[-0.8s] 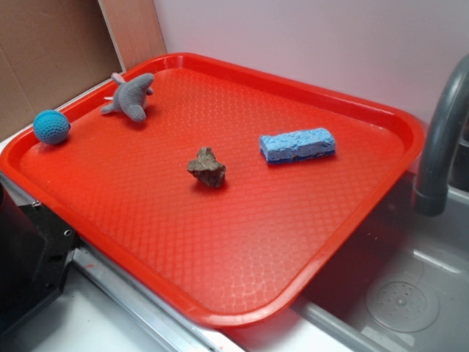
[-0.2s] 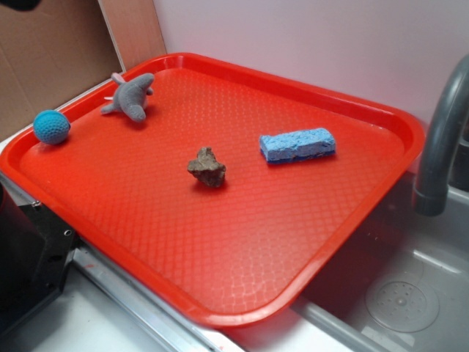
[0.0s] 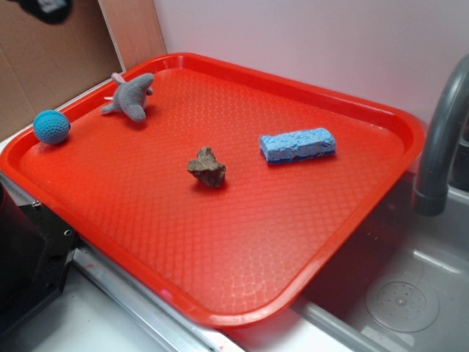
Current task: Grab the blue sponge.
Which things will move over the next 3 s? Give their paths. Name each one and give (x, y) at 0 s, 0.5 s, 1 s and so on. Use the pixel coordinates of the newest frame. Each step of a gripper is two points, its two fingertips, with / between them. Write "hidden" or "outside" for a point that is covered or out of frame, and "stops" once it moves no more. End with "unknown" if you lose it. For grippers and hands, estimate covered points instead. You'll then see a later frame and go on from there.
blue sponge: (298, 145) (298, 145) (298, 145) (299, 145) (307, 144) (293, 126) (236, 81)
robot's right gripper: (29, 0)/(59, 20) (132, 31)/(161, 56) (218, 79)/(243, 104) (277, 120)/(298, 151) (291, 141)/(310, 170) (292, 146)/(304, 162) (218, 83)/(235, 96)

